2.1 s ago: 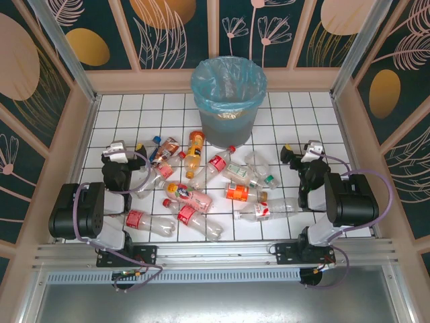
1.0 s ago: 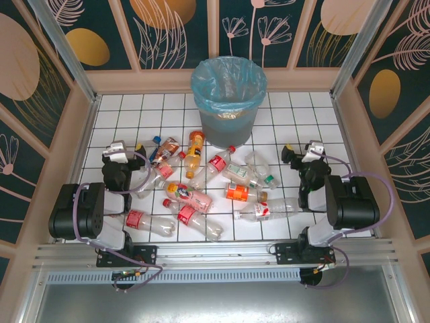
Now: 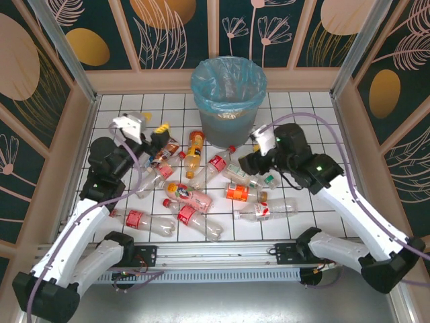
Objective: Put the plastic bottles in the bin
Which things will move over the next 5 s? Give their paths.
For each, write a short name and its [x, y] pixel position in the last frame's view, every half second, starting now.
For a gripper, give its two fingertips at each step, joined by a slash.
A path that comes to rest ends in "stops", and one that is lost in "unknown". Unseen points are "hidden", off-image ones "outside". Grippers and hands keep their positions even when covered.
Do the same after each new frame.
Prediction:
clear water bottle with white cap: [267, 210] [267, 210] [267, 210] [267, 210] [267, 210] [267, 211] [267, 213] [265, 180] [255, 102] [237, 69] [231, 95]
robot's left gripper: [151, 114]/[167, 123] [187, 166]/[193, 187] [186, 179]/[189, 205] [186, 178]/[189, 205] [186, 177]/[189, 204] [187, 178]/[189, 205] [190, 171]/[193, 199] [188, 112]/[205, 141] [164, 57]/[194, 66] [169, 81]/[195, 90] [163, 79]/[191, 87]
robot's right gripper: [241, 159]/[253, 150] [241, 204]/[243, 189] [234, 221]/[232, 205] [236, 224]/[233, 208] [235, 224]/[232, 209] [237, 224]/[236, 212] [232, 215]/[232, 208] [232, 160]/[236, 152] [246, 70]/[256, 64] [235, 32]/[244, 30] [227, 48]/[239, 46]

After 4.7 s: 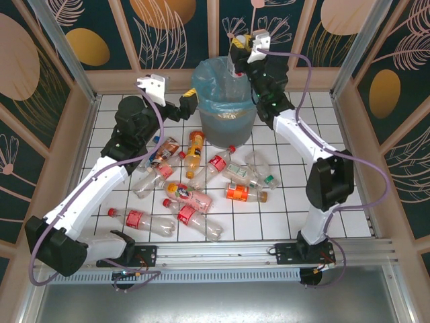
clear water bottle with white cap: [235, 72] [228, 110] hidden hidden hidden hidden hidden hidden hidden hidden hidden
robot's left gripper: [166, 80]/[193, 89] [160, 79]/[188, 87] [160, 78]/[188, 87] [166, 79]/[193, 89] [200, 105]/[219, 125] [152, 139]/[177, 138] [123, 150]/[141, 137] [113, 154]/[130, 140] [95, 154]/[115, 140] stops
robot's right gripper: [235, 39]/[243, 37] [226, 52]/[240, 48] [225, 48]/[240, 44] [236, 81]/[250, 75] [237, 139]/[247, 134] [197, 162]/[204, 155] [154, 171]/[161, 164] [157, 181]/[164, 174] [158, 183]/[164, 176] [158, 189]/[164, 182] [160, 191]/[167, 183]

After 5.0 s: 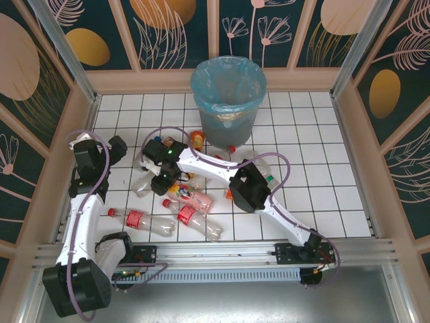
pink-labelled bottle: [189, 196] [188, 190] [186, 183] [195, 154] [214, 104] [226, 68] [217, 90] [222, 110] [222, 110] hidden hidden
robot's left gripper: [96, 156]/[116, 141] [96, 156]/[116, 141] [96, 151]/[116, 136] [85, 117]/[105, 104] [121, 72]/[143, 66] [160, 92]/[183, 97] [143, 86]/[171, 91] [144, 87]/[171, 92] [143, 87]/[171, 92] [141, 88]/[169, 92] [147, 112]/[173, 113]
robot's right gripper: [160, 191]/[167, 183] [160, 187]/[164, 182] [157, 177]/[161, 172] [168, 124]/[173, 119] [216, 47]/[224, 42] [221, 41]/[227, 39] [215, 60]/[222, 58] [213, 63]/[223, 59] [207, 63]/[218, 58] [193, 68]/[206, 60] [185, 136]/[194, 127]

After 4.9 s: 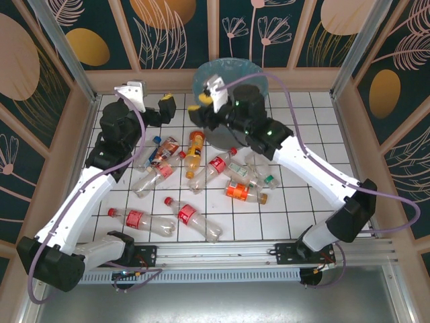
clear cola bottle with red label: [194, 220] [194, 220] [194, 220] [194, 220] [194, 220] [195, 219] [200, 205] [215, 152] [245, 69] [243, 72] [241, 85]
robot's left gripper: [142, 92]/[169, 95] [145, 142]/[170, 141] [145, 172]/[168, 166] [112, 163]/[136, 151] [100, 158]/[124, 146] [97, 158]/[121, 145] [98, 155]/[123, 144] [114, 103]/[138, 100] [175, 69]/[197, 78] [203, 89]/[221, 104] [203, 91]/[221, 105]
robot's right gripper: [189, 108]/[200, 98] [179, 171]/[186, 160] [172, 202]/[176, 194] [169, 203]/[174, 195] [166, 204]/[172, 196] [168, 207]/[175, 198] [171, 201]/[175, 196] [180, 131]/[186, 127] [240, 33]/[250, 30] [243, 33]/[251, 32] [239, 45]/[253, 42]

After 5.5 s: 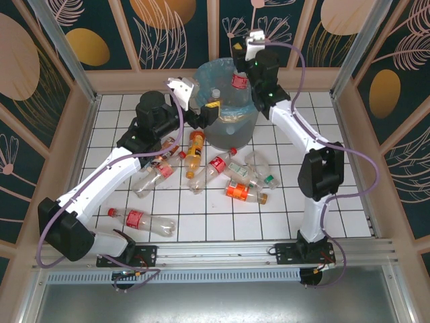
clear cola bottle with red label: [239, 85] [239, 85] [236, 85] [234, 85] [234, 85] [234, 86] [235, 89] [236, 91] [235, 95] [233, 100] [233, 100]
robot's left gripper: [199, 88]/[218, 102] [198, 88]/[217, 101] [198, 88]/[217, 101] [198, 88]/[218, 102] [198, 88]/[218, 102] [197, 89]/[218, 102] [197, 89]/[218, 102] [197, 89]/[218, 102] [197, 89]/[218, 102] [185, 87]/[207, 95] [134, 146]/[159, 141]
robot's right gripper: [239, 45]/[252, 43] [250, 38]/[263, 38] [241, 47]/[253, 47] [235, 48]/[247, 47] [232, 52]/[243, 52] [235, 52]/[241, 52] [226, 61]/[233, 58] [230, 61]/[237, 58] [229, 73]/[241, 68] [219, 67]/[232, 61] [179, 139]/[187, 126]

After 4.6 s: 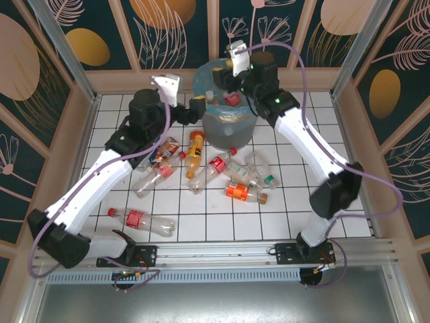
clear cola bottle with red label: [144, 221] [144, 221] [144, 221] [143, 221] [160, 191] [181, 153] [186, 141] [182, 143] [181, 143] [183, 142] [185, 85]
robot's left gripper: [179, 89]/[202, 97] [131, 152]/[156, 146] [109, 162]/[130, 147] [104, 153]/[125, 138] [94, 141]/[117, 128] [100, 92]/[123, 87] [149, 102]/[158, 107] [156, 109]/[157, 110] [154, 103]/[159, 106] [161, 103]/[161, 103] [148, 64]/[149, 64]
robot's right gripper: [215, 70]/[227, 64] [175, 149]/[182, 136] [154, 223]/[159, 203] [151, 231]/[156, 212] [159, 226]/[162, 215] [190, 171]/[196, 162] [191, 159]/[196, 150] [185, 162]/[189, 154] [185, 162]/[189, 154] [185, 163]/[190, 154] [199, 142]/[216, 126]

